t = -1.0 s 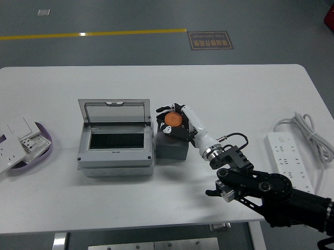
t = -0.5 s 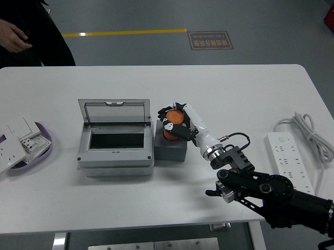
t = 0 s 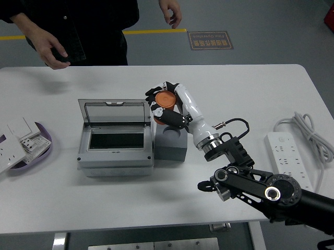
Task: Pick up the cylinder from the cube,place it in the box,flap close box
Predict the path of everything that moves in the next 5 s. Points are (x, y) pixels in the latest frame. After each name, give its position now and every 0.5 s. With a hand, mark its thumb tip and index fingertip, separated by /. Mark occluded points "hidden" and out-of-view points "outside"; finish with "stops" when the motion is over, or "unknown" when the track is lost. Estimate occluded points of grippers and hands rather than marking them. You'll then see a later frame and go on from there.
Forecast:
orange cylinder: (164, 107) (127, 119) (132, 130) (131, 141) (130, 146) (127, 142) (120, 140) (113, 141) (109, 146) (103, 145) (104, 146)
white and black robot hand: (151, 103)/(146, 94) (108, 120)/(102, 115) (116, 130)/(111, 124) (112, 141)/(106, 133) (108, 146)/(101, 136) (103, 148)/(99, 133) (102, 139)/(98, 120) (107, 111)/(104, 92) (111, 107)/(109, 88) (113, 110)/(112, 91) (115, 117)/(115, 99)
human hand on the left: (66, 56)/(69, 64) (97, 95)/(80, 121) (100, 99)/(82, 121) (99, 99)/(83, 122) (99, 98)/(83, 123) (99, 98)/(83, 123) (99, 98)/(83, 123) (98, 98)/(83, 123) (100, 98)/(83, 123) (100, 98)/(84, 123) (97, 95)/(82, 117)
human hand on the right: (168, 22)/(173, 28) (138, 95)/(156, 113) (137, 98)/(155, 116) (136, 98)/(154, 120) (137, 98)/(153, 122) (137, 98)/(153, 122) (137, 98)/(153, 121) (157, 112)/(159, 133) (110, 122)/(107, 144) (144, 100)/(154, 126) (141, 97)/(155, 122)

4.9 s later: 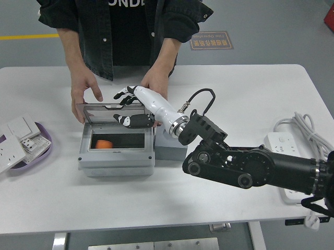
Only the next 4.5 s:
transparent hinged box lid: (114, 113) (116, 130) (117, 137) stops
white and black robot hand: (114, 116)/(114, 98) (120, 123)/(120, 106) (154, 107)/(155, 91) (199, 86)/(202, 74) (202, 89)/(205, 78) (211, 84)/(214, 72) (222, 86)/(225, 74) (224, 89)/(227, 79) (224, 96)/(226, 85) (219, 100)/(221, 90)
human hand on the left: (101, 100)/(83, 122) (84, 74)/(76, 95) outside outside outside outside outside outside outside outside
human hand on the right: (140, 99)/(155, 126) (145, 91)/(155, 106) outside outside outside outside outside outside outside outside

